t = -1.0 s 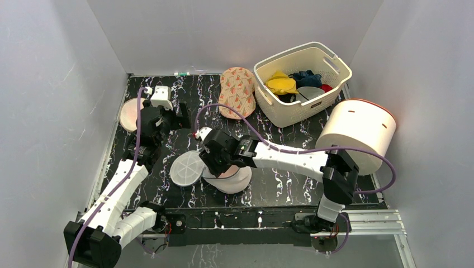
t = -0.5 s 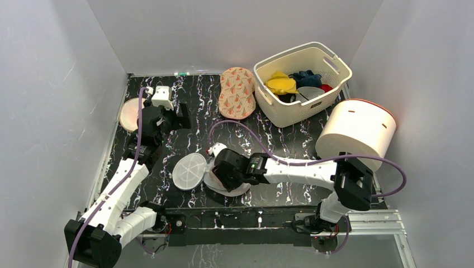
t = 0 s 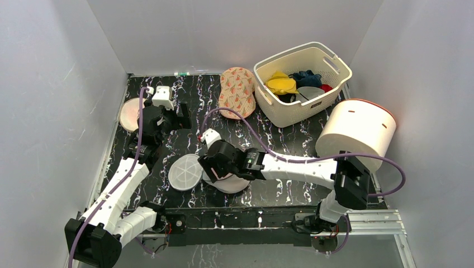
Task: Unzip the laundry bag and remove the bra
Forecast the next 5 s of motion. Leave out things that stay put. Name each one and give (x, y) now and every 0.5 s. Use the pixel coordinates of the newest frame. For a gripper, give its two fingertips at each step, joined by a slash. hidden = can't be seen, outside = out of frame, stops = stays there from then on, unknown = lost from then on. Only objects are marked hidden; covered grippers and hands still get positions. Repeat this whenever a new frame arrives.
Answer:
pale pink bra: (225, 174) (225, 174) hidden hidden hidden (228, 168) (229, 165) stops
robot's right gripper: (208, 173)/(219, 163) (209, 173)/(216, 166) (212, 173)/(216, 169) (214, 165)/(214, 165) (216, 166)/(218, 165) (213, 170)/(220, 165) (214, 172)/(218, 168) (214, 171)/(218, 168) (215, 168)/(218, 165) stops

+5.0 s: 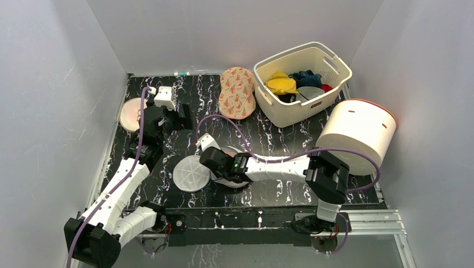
white mesh laundry bag with round lid: (213, 170) (211, 171) (205, 173) (205, 173) (205, 172) (205, 172) (205, 172) (205, 172) (205, 172) (215, 168) (228, 162)
pale pink bra: (229, 164) (224, 171) (215, 158) (219, 136) (252, 100) (285, 66) (290, 82) (297, 84) stops
robot's right gripper: (215, 166)/(216, 165) (213, 158)/(213, 158) (214, 137)/(214, 137) (220, 100)/(220, 100) (269, 43)/(269, 43) (309, 17)/(309, 17) (285, 59)/(296, 59) (254, 80)/(270, 79) (210, 157)/(226, 146) (223, 155)/(234, 148) (257, 141)/(262, 139)

